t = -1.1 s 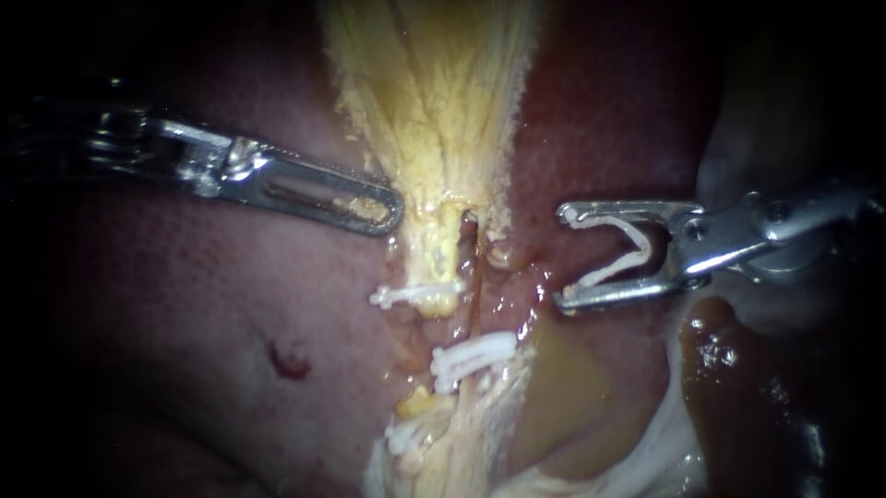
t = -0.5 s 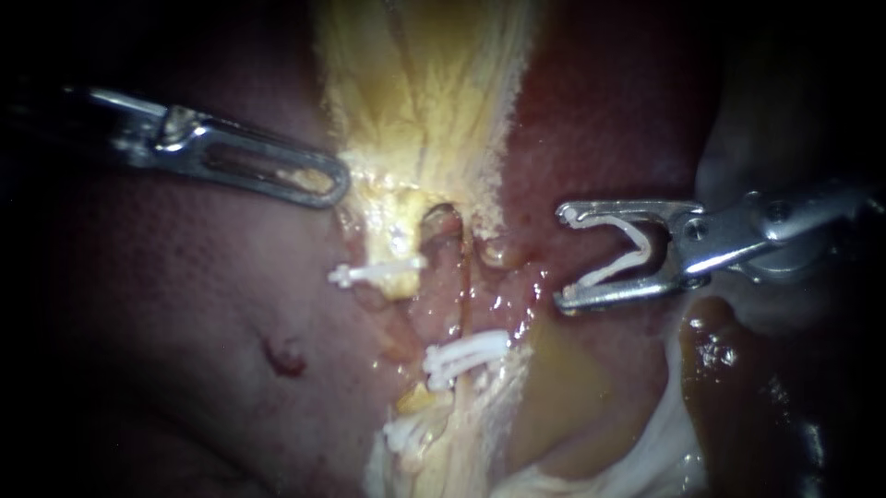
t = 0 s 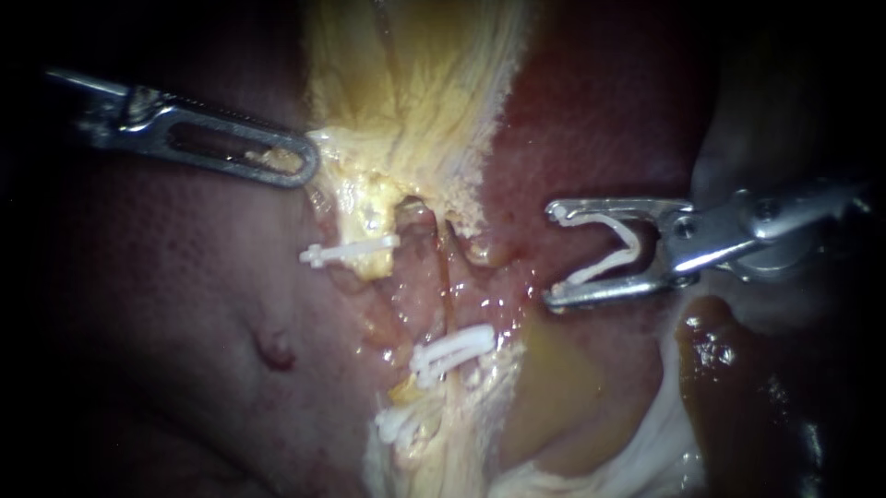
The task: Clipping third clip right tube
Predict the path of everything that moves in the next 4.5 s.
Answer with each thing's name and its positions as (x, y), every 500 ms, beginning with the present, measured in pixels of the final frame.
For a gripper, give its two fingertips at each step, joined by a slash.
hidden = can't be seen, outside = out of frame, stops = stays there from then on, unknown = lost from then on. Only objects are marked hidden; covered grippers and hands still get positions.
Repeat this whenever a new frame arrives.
white surgical clip: (598, 252) (547, 270) (494, 272) (461, 272) (461, 276) (461, 279) (461, 280) (455, 273) (455, 267) (458, 266)
right gripper: (547, 209)/(544, 299) (498, 234)/(496, 318) (452, 239)/(449, 314) (418, 239)/(415, 311) (412, 245)/(416, 317) (405, 251)/(416, 323) (402, 252)/(417, 323) (396, 261)/(404, 301) (397, 265)/(401, 284) (401, 263)/(406, 282)

